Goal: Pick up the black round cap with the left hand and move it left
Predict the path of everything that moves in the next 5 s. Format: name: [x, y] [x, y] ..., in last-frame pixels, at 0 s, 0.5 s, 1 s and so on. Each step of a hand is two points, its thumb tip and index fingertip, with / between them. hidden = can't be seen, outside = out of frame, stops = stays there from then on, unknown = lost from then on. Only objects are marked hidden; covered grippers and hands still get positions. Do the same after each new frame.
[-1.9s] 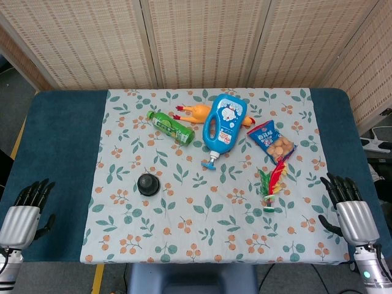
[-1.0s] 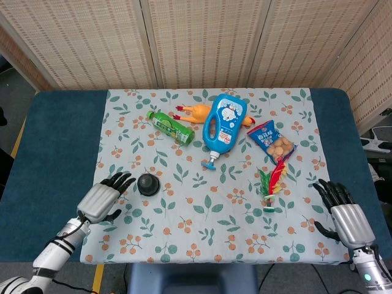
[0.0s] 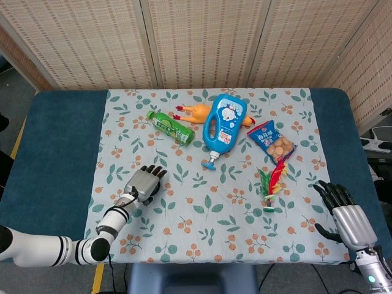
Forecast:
left robot hand: [152, 198]/[167, 171] [148, 201]/[162, 172] [148, 201]/[163, 173] [150, 199]/[166, 172] [149, 198]/[166, 172] [148, 200]/[164, 173] [147, 201]/[163, 178] [146, 201]/[161, 179] [145, 201]/[160, 179] [144, 197]/[157, 175] [142, 195]/[156, 172]

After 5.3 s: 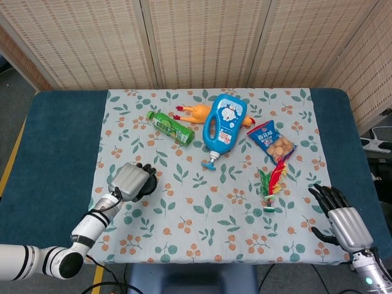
black round cap: [143, 183] [138, 166] [144, 183] [143, 172] [135, 177] [132, 185] stops
black round dice tray: [146, 184] [140, 167] [146, 184] [145, 173] [137, 178] [134, 186] stops
left robot hand: [141, 195]/[156, 171] [136, 179]/[149, 153] [141, 196]/[156, 171] [140, 185]/[154, 160] [132, 189]/[146, 165] [129, 196]/[143, 173] [134, 195]/[149, 168] [135, 195]/[153, 166] [130, 196]/[147, 167] [129, 196]/[142, 172] [129, 195]/[142, 172]

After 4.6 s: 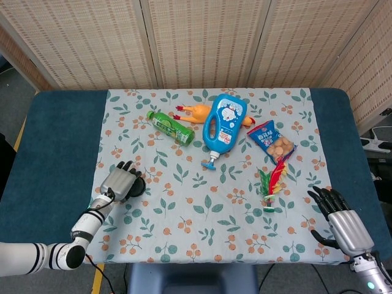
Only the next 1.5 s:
black round cap: [134, 186] [135, 185] [132, 180] [108, 178]
left robot hand: [129, 196]/[141, 173] [130, 195]/[142, 172] [126, 190]/[139, 167] [103, 189]/[113, 164]

